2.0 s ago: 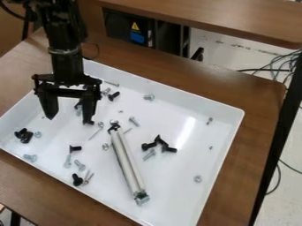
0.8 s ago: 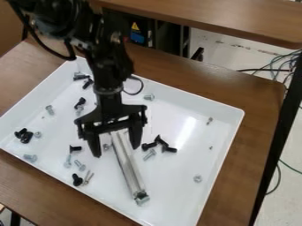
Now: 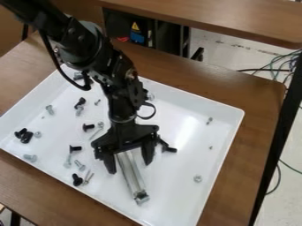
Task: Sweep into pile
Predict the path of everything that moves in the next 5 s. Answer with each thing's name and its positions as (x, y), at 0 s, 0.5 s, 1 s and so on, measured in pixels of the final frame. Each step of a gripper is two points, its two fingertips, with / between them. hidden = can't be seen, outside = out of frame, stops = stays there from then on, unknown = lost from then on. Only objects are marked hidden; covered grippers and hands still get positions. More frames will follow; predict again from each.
silver aluminum bar: (127, 163) (131, 159) (133, 149) (170, 162) (184, 179) (205, 151) (210, 140) (159, 124) (126, 115) (134, 121) (193, 145)
black and silver screws, bolts and nuts: (101, 132) (101, 132) (101, 132) (101, 132) (101, 132) (101, 131) (101, 130) (92, 128) (84, 126) (81, 127) (82, 128)
black robot gripper: (113, 174)/(148, 165) (122, 169)/(142, 165) (121, 155)/(143, 155) (157, 165)/(177, 174) (171, 184)/(190, 196) (192, 153)/(209, 162) (198, 143)/(216, 151) (150, 128)/(167, 131) (117, 120)/(134, 121) (124, 126)/(142, 129) (180, 147)/(199, 154)

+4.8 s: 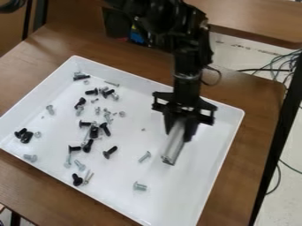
silver aluminum bar: (180, 134) (200, 158) (176, 160) (151, 163) (135, 152) (122, 138) (108, 124) (158, 134) (171, 126) (144, 116) (116, 106)
black and silver screws, bolts and nuts: (82, 127) (82, 128) (81, 128) (81, 128) (78, 127) (75, 127) (71, 126) stops
black robot gripper: (168, 135)/(186, 142) (187, 160)/(206, 166) (163, 163)/(181, 169) (138, 165)/(156, 173) (123, 154)/(141, 161) (110, 140)/(128, 146) (97, 125)/(115, 130) (148, 137)/(166, 142) (163, 131)/(181, 133) (136, 122)/(153, 122) (109, 113)/(126, 111)

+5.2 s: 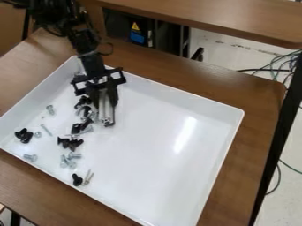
silver aluminum bar: (105, 102) (94, 110) (73, 134) (90, 120) (131, 101) (126, 107) (110, 99) (106, 94) (81, 108) (64, 124) (96, 134)
black and silver screws, bolts and nuts: (69, 125) (65, 131) (54, 143) (54, 142) (54, 141) (53, 140) (53, 141) (54, 141) (52, 142) stops
black robot gripper: (98, 109)/(115, 106) (86, 118)/(103, 114) (65, 143)/(83, 139) (81, 128)/(100, 125) (122, 107)/(140, 106) (119, 114)/(135, 111) (104, 108)/(119, 103) (100, 104)/(115, 99) (76, 117)/(91, 110) (59, 134)/(76, 125) (90, 142)/(107, 137)

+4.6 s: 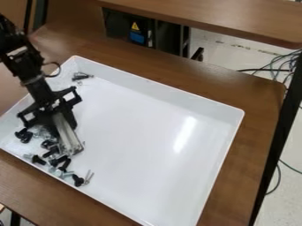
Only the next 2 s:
silver aluminum bar: (62, 127) (104, 135) (146, 144) (163, 147) (164, 148)
black robot gripper: (58, 137)/(75, 129) (98, 144)/(115, 139) (138, 150)/(156, 149) (150, 149)/(175, 149) (145, 142)/(180, 142)

